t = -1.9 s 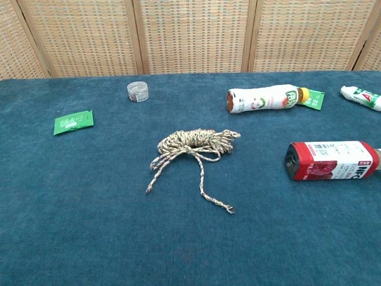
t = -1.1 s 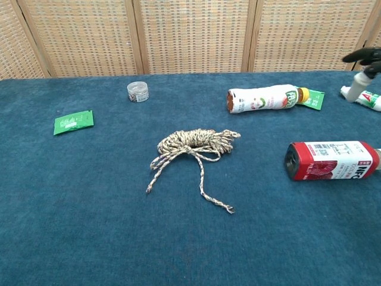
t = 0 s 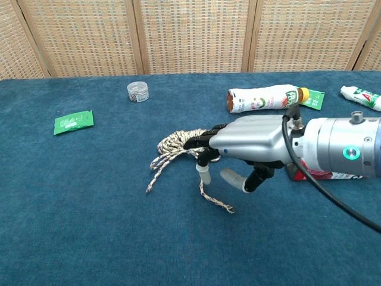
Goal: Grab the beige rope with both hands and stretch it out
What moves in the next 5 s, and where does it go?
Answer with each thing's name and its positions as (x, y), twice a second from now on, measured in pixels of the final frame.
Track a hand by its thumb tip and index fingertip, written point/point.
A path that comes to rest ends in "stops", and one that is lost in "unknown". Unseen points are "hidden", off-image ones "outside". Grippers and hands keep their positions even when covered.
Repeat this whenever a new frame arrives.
left robot hand: outside outside outside outside outside outside outside outside (0, 98)/(18, 61) (96, 152)/(126, 119) (123, 171)/(152, 151)
right robot hand: (222, 173)/(207, 183) (211, 202)/(199, 212) (229, 200)/(220, 209) (251, 167)/(241, 175) (251, 178)/(238, 167) (242, 179)/(236, 175) (242, 181)/(238, 177) (243, 174)/(240, 170) (251, 163)/(248, 160) (260, 161)/(258, 158) (260, 164)/(257, 160)

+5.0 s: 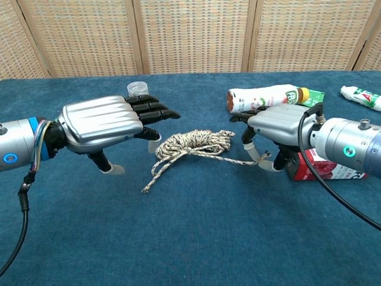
beige rope: (193, 145) (193, 145) (193, 145) (193, 145) (193, 145) (193, 145) (193, 145) (191, 144) (185, 145) (173, 146) (167, 148)
red NFC juice bottle: (334, 160) (334, 160) (334, 160) (334, 160) (334, 160) (334, 160) (334, 160) (334, 160) (346, 159) stops
left robot hand: (123, 171)/(152, 151) (135, 184)/(155, 175) (134, 189)/(154, 179) (141, 191)/(155, 184) (145, 192)/(158, 188) (146, 192)/(151, 190) (142, 188)/(147, 186) (96, 153)/(100, 149) (37, 128)/(40, 124) (13, 121)/(16, 117) (3, 102)/(8, 68)
right robot hand: (260, 164)/(257, 160) (262, 166)/(259, 162) (263, 167)/(260, 163) (261, 168)/(258, 164) (261, 168)/(258, 164) (261, 169)/(259, 165) (262, 168)/(259, 164) (274, 152)/(271, 149) (317, 131)/(314, 127) (336, 124)/(333, 121) (350, 108)/(335, 64)

